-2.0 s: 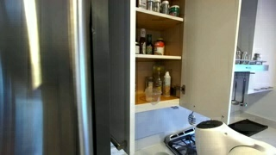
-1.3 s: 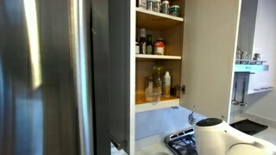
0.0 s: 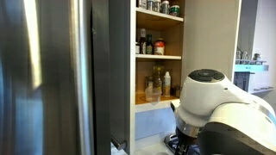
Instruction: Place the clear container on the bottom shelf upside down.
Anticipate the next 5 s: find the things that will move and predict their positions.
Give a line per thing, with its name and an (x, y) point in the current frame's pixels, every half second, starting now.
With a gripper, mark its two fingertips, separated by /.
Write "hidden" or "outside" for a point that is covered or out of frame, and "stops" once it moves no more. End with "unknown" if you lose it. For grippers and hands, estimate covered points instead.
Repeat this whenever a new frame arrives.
gripper: (185, 141)/outside (179, 127)/(172, 144) (167, 104)/(163, 120) (166, 102)/(162, 117) (165, 95)/(162, 111) (162, 89)/(162, 105) (159, 84)/(160, 100) (155, 87)/(157, 102) (154, 87)/(156, 101) (153, 86)/(155, 100) (153, 88)/(155, 98)

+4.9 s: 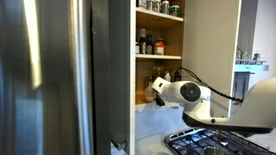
clear plastic container: (153, 95) (153, 94) (152, 93) (151, 92) (150, 91) (148, 91) (148, 92) (149, 92) (147, 94) (146, 94) (145, 94)
gripper: (153, 88)/(155, 98) (154, 89)/(156, 96) (155, 90)/(156, 94) (155, 91)/(156, 94) (154, 91)/(155, 94) (153, 91)/(152, 95) (155, 93)/(153, 96) (156, 94)/(155, 96) (155, 93)/(153, 95) (151, 88)/(150, 89) (152, 84)/(148, 89)

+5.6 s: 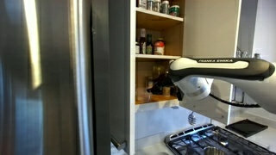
clear plastic container: (144, 94) (144, 94) (144, 94) (144, 94) (144, 94) (144, 93) (144, 90) (144, 87) stops
gripper: (153, 82)/(148, 91) (150, 83)/(149, 95) (148, 86)/(150, 99) (147, 87)/(150, 98) (146, 86)/(150, 98) (147, 90)/(149, 97) (148, 94)/(149, 95) (145, 91)/(145, 92) stops

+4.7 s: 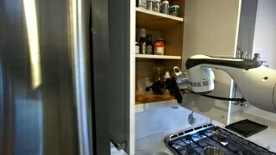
clear plastic container: (145, 85) (146, 85) (146, 85) (147, 85) (148, 85) (148, 88) (147, 90) (147, 90) (150, 91) stops
gripper: (146, 90)/(146, 90) (146, 88)/(145, 88) (147, 84)/(147, 83) (147, 84)/(147, 84) (150, 83)/(151, 83) (152, 85)/(152, 84) (151, 87)/(152, 86) (153, 86)/(153, 85) (157, 87)/(157, 87) stops

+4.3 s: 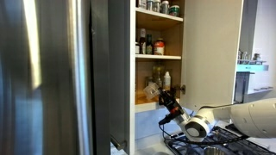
gripper: (158, 89)/(159, 88) (156, 89)/(157, 88) (155, 90)/(156, 89) (154, 90)/(155, 90) (154, 91)/(156, 89) (152, 92)/(160, 86) (150, 92)/(160, 85) stops

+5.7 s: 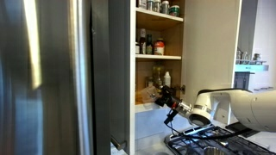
clear plastic container: (150, 95) (149, 95) (147, 95) (146, 95) (146, 95) (145, 95) (143, 94) stops
gripper: (150, 95)/(155, 86) (150, 96)/(153, 87) (149, 95)/(151, 88) (148, 96)/(149, 91) (149, 99)/(148, 94) (149, 99)/(147, 96) (146, 98)/(143, 95) (146, 97)/(143, 96) (146, 98)/(143, 98) (147, 99)/(143, 100) (148, 99)/(144, 102)

